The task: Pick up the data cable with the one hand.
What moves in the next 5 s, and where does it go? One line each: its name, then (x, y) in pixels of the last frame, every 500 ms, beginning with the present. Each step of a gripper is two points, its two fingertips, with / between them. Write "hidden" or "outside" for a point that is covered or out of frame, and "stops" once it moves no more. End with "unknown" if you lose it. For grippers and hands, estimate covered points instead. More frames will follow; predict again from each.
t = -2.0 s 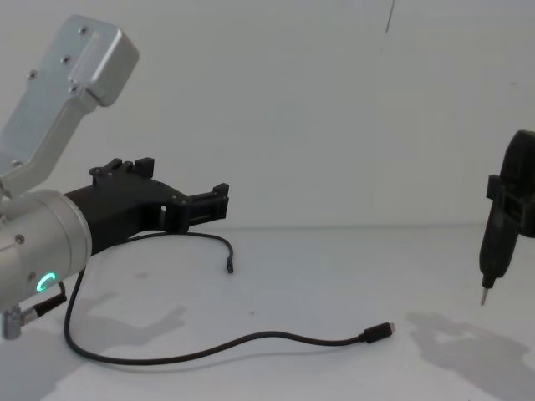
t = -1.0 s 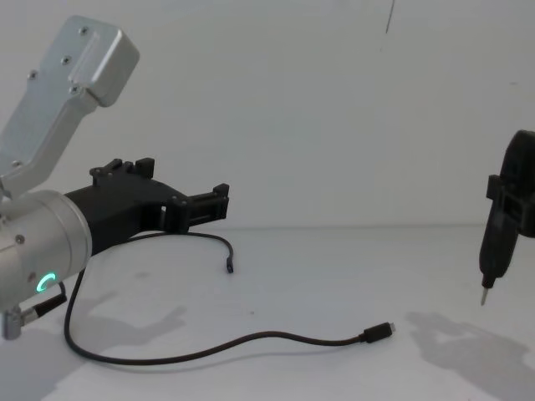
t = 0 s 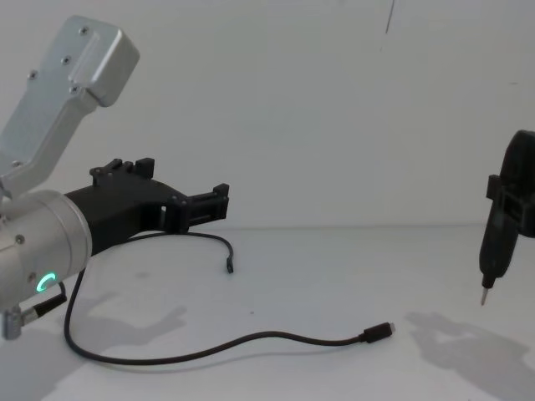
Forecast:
left gripper: (147, 165)/(222, 192) (147, 165)/(222, 192) (147, 165)/(222, 192) (164, 181)/(234, 211) (193, 208)/(254, 243) (222, 234)/(274, 275) (228, 252)/(272, 293) (235, 271)/(270, 312) (239, 287)/(270, 330) (244, 299)/(274, 342) (249, 306)/(274, 341)

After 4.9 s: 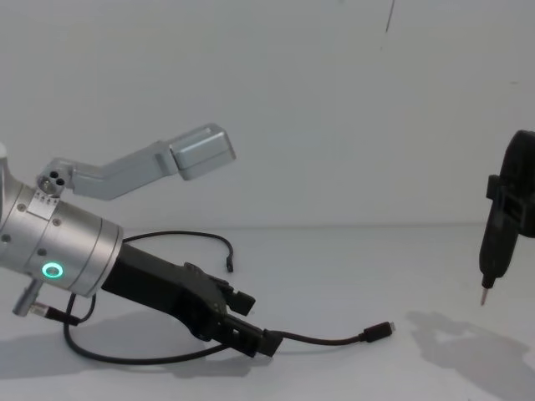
black data cable: (199, 319) (196, 314) (194, 309) (201, 294) (221, 264) (232, 248) (235, 242) stops
black voltage tester pen: (507, 211) (507, 207) (507, 203) (504, 176) (497, 121) (486, 82) (475, 69) (475, 73) (476, 83) (475, 89) (472, 94)
left gripper: (248, 305)/(275, 343) (252, 308)/(271, 334) (256, 312)/(266, 326) (267, 296)/(272, 302) (285, 250)/(290, 256) (295, 223)/(298, 229) (297, 213)/(301, 219) stops
right gripper: (493, 187)/(515, 192) (493, 184)/(515, 189) (493, 180)/(514, 185) (490, 153)/(511, 159) (483, 99)/(503, 106) (472, 58)/(492, 67) (463, 44)/(483, 53) (464, 50)/(484, 58) (465, 58)/(484, 66) (463, 64)/(482, 72) (461, 70)/(480, 77)

